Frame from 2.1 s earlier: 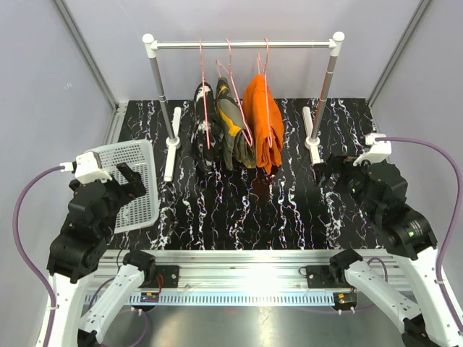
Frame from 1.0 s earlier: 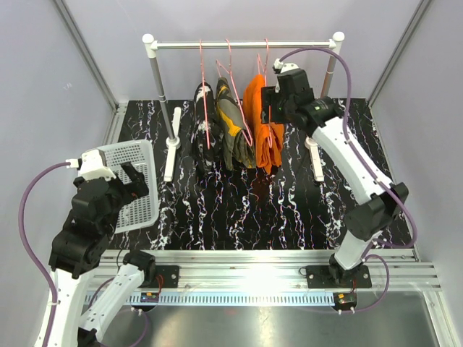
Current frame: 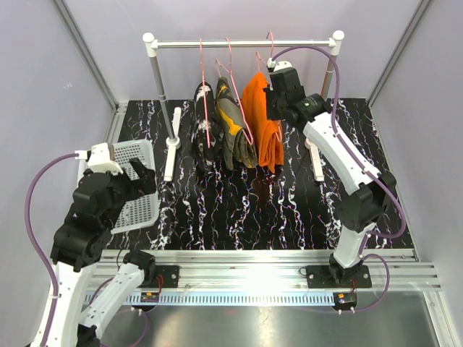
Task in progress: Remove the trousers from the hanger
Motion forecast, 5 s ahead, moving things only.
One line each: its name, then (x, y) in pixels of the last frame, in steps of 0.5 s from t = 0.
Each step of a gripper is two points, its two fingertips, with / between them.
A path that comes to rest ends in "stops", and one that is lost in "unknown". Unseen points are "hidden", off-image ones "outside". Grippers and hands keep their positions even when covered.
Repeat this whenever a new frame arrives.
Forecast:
orange trousers: (263, 121) (267, 123) (273, 115) (300, 141) (309, 157) (309, 160) (309, 158) (303, 157) (294, 159) (298, 155) (304, 154)
pink wire hanger: (270, 90) (274, 84) (285, 74) (320, 102) (329, 119) (330, 123) (329, 122) (325, 121) (318, 121) (321, 117) (323, 116)
robot's left gripper: (125, 177)/(153, 171) (145, 155)/(172, 153) (207, 135)/(234, 146) (277, 148)/(300, 173) (314, 161)/(331, 192) (326, 167)/(336, 183) (328, 175)/(329, 175) (319, 171)/(320, 172) (313, 172)/(313, 173) (319, 167)/(325, 175) (320, 169)/(326, 177)
robot's right gripper: (271, 111)/(271, 111) (276, 101)/(276, 101) (285, 95)/(285, 95) (319, 129)/(319, 129) (327, 146)/(327, 146) (326, 150)/(326, 150) (325, 150)/(325, 150) (322, 148)/(322, 148) (318, 147)/(318, 147) (321, 143)/(321, 143) (323, 143)/(323, 143)

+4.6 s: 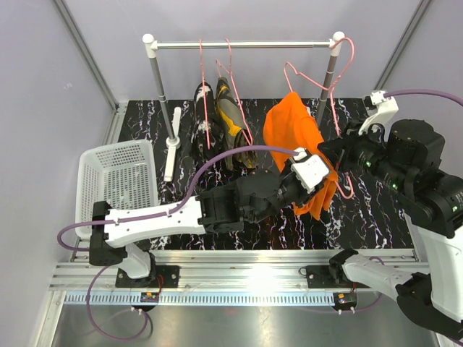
orange trousers: (300, 153) (305, 154) (301, 154) (293, 154) (292, 150) (271, 132) (204, 110) (130, 156) (77, 198) (116, 184) (122, 184)
pink wire hanger: (322, 116) (324, 116) (322, 119) (319, 124) (317, 132) (316, 144) (312, 150) (307, 149) (302, 148) stops
robot's left gripper: (319, 167)/(326, 177) (320, 169)/(327, 178) (325, 167)/(327, 170) (306, 158)/(308, 160) (296, 120)/(299, 121) (276, 73)/(279, 74) (175, 21)/(178, 21) (67, 86)/(70, 85) (56, 150)/(57, 149) (112, 147)/(113, 147) (107, 136)/(135, 140)
robot's right gripper: (320, 144)/(320, 144) (323, 143)/(323, 143) (321, 143)/(321, 143) (315, 148)/(315, 148) (313, 158)/(313, 158) (313, 170)/(313, 170) (314, 175)/(314, 175) (310, 171)/(310, 171) (302, 172)/(302, 172) stops

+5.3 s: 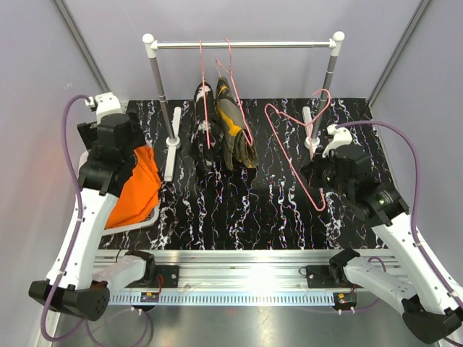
pink wire hanger: (302, 145) (302, 139) (304, 133) (306, 119) (297, 89) (308, 85) (310, 88) (308, 92) (310, 90) (312, 89) (306, 88)
pink wire hanger: (234, 93) (234, 93) (234, 93) (234, 93) (234, 93) (234, 93) (234, 93) (234, 93) (235, 93) (237, 92) (243, 84)
robot's left gripper: (99, 141)/(130, 132) (130, 178)/(146, 167) (142, 179)/(144, 177) (125, 165)/(144, 154) (109, 164)/(135, 150) (105, 176)/(134, 164) (107, 176)/(136, 165) (113, 176)/(141, 166) (117, 175)/(145, 167) (121, 177)/(149, 170) (140, 160)/(165, 155)
robot's right gripper: (303, 169)/(303, 169) (304, 164)/(304, 164) (306, 159)/(306, 159) (308, 147)/(308, 147) (301, 116)/(301, 116) (310, 108)/(310, 108) (303, 106)/(326, 104) (262, 107)/(285, 107) (237, 115)/(254, 113) (242, 116)/(242, 116) (246, 110)/(246, 110)

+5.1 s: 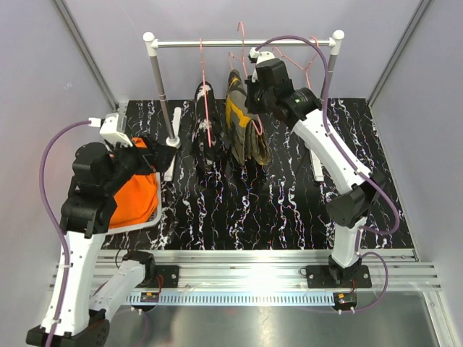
olive and yellow camouflage trousers: (245, 123) (254, 121) (270, 136) (277, 144) (280, 144) (278, 145) (275, 146) (275, 147) (272, 145) (272, 148) (249, 133)
pink wire hanger: (245, 82) (259, 74) (277, 90) (286, 100) (287, 100) (287, 100) (286, 101) (284, 104) (283, 107) (285, 119) (291, 135)
robot's left gripper: (152, 149)/(176, 148) (199, 129)/(224, 141) (255, 128)/(280, 150) (267, 134)/(291, 157) (278, 144)/(297, 167) (282, 149)/(293, 162) (280, 146)/(293, 163) (276, 147)/(290, 165) (281, 144)/(282, 145) (272, 138)/(273, 138) (246, 83)/(248, 84)
robot's right gripper: (247, 104)/(247, 104) (261, 96)/(261, 96) (278, 116)/(278, 116) (288, 128)/(288, 128) (288, 129)/(288, 129) (287, 129)/(287, 129) (288, 129)/(288, 129) (286, 133)/(286, 133) (283, 133)/(283, 133) (288, 150)/(288, 150) (300, 161)/(300, 161)

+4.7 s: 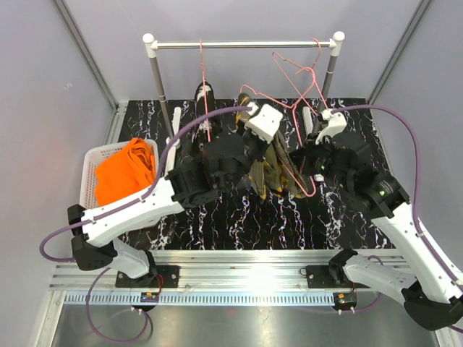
olive and yellow camouflage trousers: (272, 152) (229, 116) (127, 131) (87, 185) (109, 185) (116, 186) stops
pink wire hanger: (284, 129) (297, 141) (299, 143) (293, 141) (290, 139) (290, 137) (290, 129) (292, 117) (294, 93) (286, 88) (288, 90)
robot's left gripper: (266, 124)/(267, 124) (220, 62)/(221, 62) (103, 79)/(104, 79) (81, 164)/(82, 164) (110, 155)/(111, 155) (107, 134)/(137, 133) (122, 157)/(145, 147) (130, 169)/(150, 158) (116, 159)/(139, 145) (93, 170)/(121, 155) (100, 175)/(128, 162)
robot's right gripper: (291, 154)/(291, 154) (302, 167)/(302, 167) (303, 167)/(303, 167) (296, 165)/(296, 165) (292, 162)/(292, 162) (293, 161)/(293, 161) (292, 159)/(292, 159) (294, 142)/(294, 142) (298, 121)/(298, 121) (289, 110)/(289, 110) (275, 116)/(295, 116)

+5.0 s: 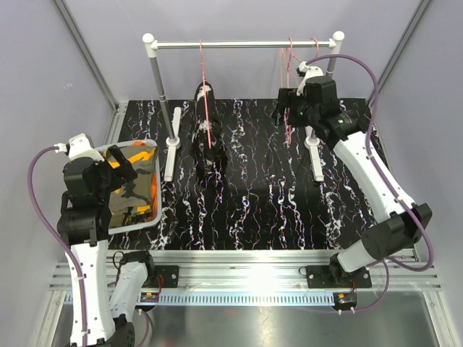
black and white patterned trousers: (207, 132) (207, 132) (207, 132) (208, 131) (210, 130) (217, 131) (222, 120) (228, 122) (241, 138) (246, 143) (242, 146)
pink wire hanger: (205, 94) (205, 94) (205, 94) (210, 93) (211, 92) (214, 91) (219, 82) (234, 83) (248, 98) (252, 101) (250, 108)
robot's left gripper: (101, 175)/(129, 162) (114, 176)/(141, 166) (120, 180)/(147, 171) (125, 180)/(151, 172) (127, 180)/(153, 174) (131, 179)/(157, 173) (160, 163)/(185, 161) (199, 134)/(223, 145) (232, 136)/(255, 157) (243, 136)/(262, 153) (247, 144)/(248, 145)
robot's right gripper: (274, 116)/(296, 115) (244, 113)/(267, 111) (202, 114)/(228, 111) (212, 119)/(220, 118) (216, 119)/(216, 119) (219, 117)/(219, 117) (224, 109)/(224, 109) (236, 111)/(236, 111) (251, 134)/(251, 134) (253, 137)/(253, 137) (256, 142)/(256, 142)

